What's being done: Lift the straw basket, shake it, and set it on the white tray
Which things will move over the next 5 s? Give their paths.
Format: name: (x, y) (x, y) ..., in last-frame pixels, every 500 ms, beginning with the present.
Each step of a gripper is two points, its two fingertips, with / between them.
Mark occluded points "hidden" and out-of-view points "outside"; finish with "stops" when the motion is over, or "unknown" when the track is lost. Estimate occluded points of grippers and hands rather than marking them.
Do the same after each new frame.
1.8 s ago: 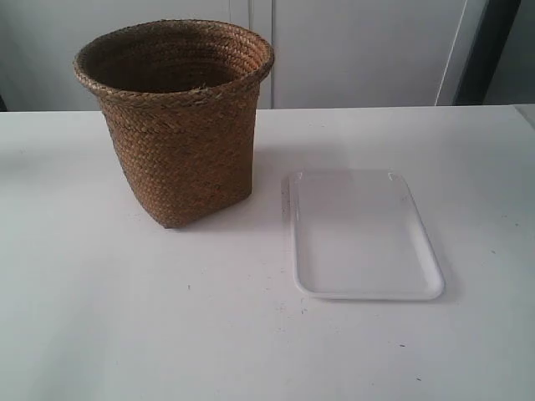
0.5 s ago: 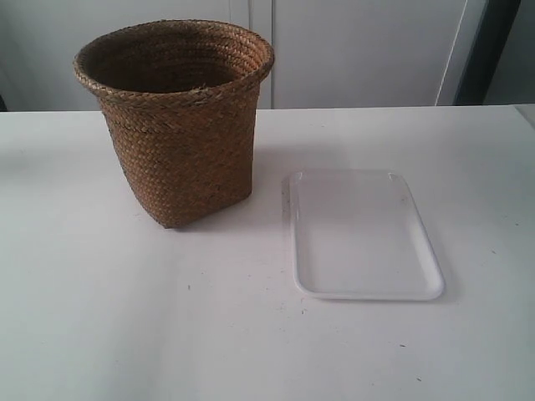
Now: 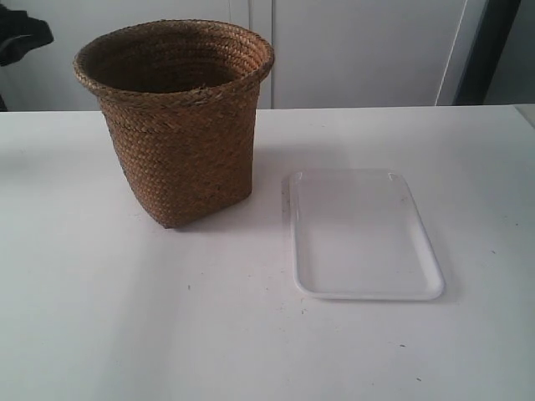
woven straw basket: (177, 119) (177, 119) (180, 119) (190, 120) (191, 120) (191, 120) (191, 121) (198, 108) (204, 89) (197, 145) (189, 152)
pile of red cylinders: hidden hidden hidden hidden hidden hidden hidden hidden (227, 132) (212, 226) (219, 229)
left gripper: (51, 38)/(46, 25) (89, 16)/(70, 23) (116, 61)/(97, 70) (130, 62)/(109, 70) (131, 61)/(110, 70) (133, 61)/(111, 70) (135, 61)/(113, 70) (139, 54)/(117, 66) (113, 64)/(97, 55) (89, 173)/(86, 123) (63, 164)/(64, 115)
right gripper: outside outside outside outside outside outside (370, 97)/(396, 102) (267, 53)/(284, 46) (292, 30)/(308, 14) (307, 161)/(321, 128) (323, 172)/(325, 134)

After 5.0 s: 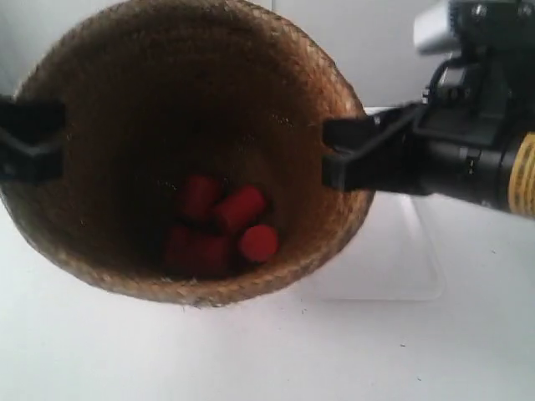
woven straw basket: (189, 152) (167, 134) (179, 143) (199, 148) (252, 134) (305, 120) (350, 112) (368, 127) (389, 164) stops
pile of red cylinders: (219, 229) (188, 200) (225, 159) (258, 130) (276, 151) (294, 172) (308, 189) hidden hidden hidden hidden
left gripper: (63, 164)/(64, 115) (18, 125)/(25, 77) (28, 130)/(16, 111) (48, 130)/(21, 135) (113, 114)/(84, 116) (177, 98)/(146, 97) (233, 86)/(202, 83) (251, 90)/(230, 86) (280, 114)/(264, 107) (270, 86)/(262, 76) (259, 58)/(259, 45)
right gripper: (323, 172)/(325, 134) (319, 135)/(304, 94) (345, 114)/(363, 142) (371, 96)/(416, 171) (402, 93)/(445, 130) (433, 90)/(475, 90) (459, 83)/(498, 55) (466, 63)/(495, 49) (470, 72)/(493, 68) (481, 57)/(500, 52) (491, 42)/(506, 36)

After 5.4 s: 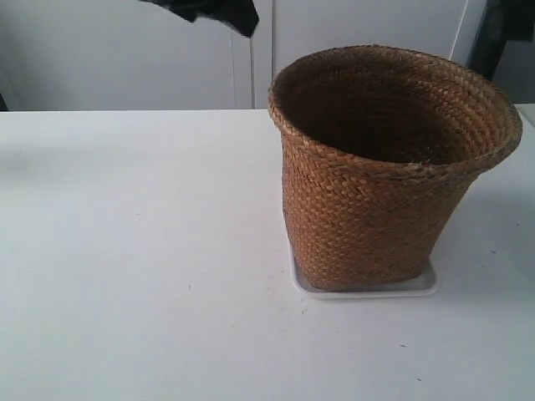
left gripper: (251, 35)/(257, 21) outside outside (23, 246)/(29, 260) (26, 281)/(37, 300) (42, 317)/(48, 336) outside outside outside outside outside
right gripper: (500, 30)/(512, 23) outside outside outside outside outside outside outside outside outside (507, 321)/(516, 307)

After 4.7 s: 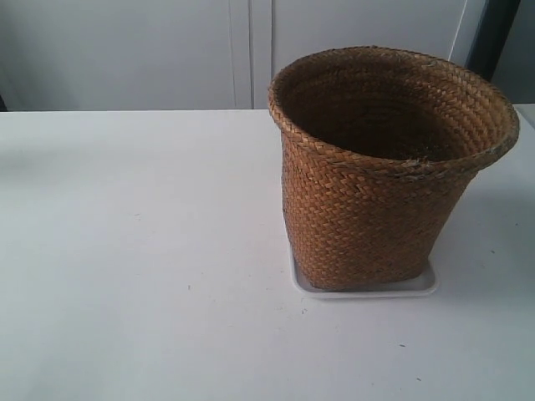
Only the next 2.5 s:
right gripper: outside (507, 321)/(516, 307) (495, 335)/(503, 321) (489, 343)/(497, 327) stops

